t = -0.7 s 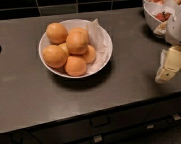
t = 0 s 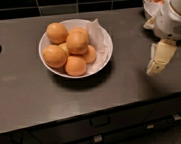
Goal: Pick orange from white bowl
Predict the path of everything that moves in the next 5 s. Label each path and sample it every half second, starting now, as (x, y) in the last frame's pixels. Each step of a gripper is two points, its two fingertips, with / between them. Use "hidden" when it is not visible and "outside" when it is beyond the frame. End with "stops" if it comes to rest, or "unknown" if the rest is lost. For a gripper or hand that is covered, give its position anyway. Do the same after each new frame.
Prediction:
robot gripper: (150, 74)/(145, 27) (140, 69)/(133, 23) (131, 63)/(121, 20) (121, 60)/(110, 17) (113, 58)/(99, 17) (104, 57)/(89, 17) (100, 56)/(84, 18) (96, 56)/(81, 20) (91, 55)/(76, 22) (87, 55)/(72, 26) (85, 55)/(71, 28)

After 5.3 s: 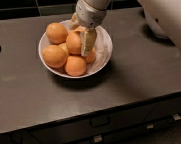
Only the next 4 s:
large orange: (77, 43) (77, 43) (77, 43) (77, 43) (77, 43) (77, 43) (77, 43) (77, 42) (74, 40)
robot gripper: (84, 55)/(70, 29) (83, 56)/(69, 30) (82, 56)/(69, 31) (81, 56)/(68, 32) (81, 57)/(68, 34) (80, 56)/(68, 34) (80, 56)/(69, 35) (79, 55)/(68, 34) (78, 52)/(64, 31)

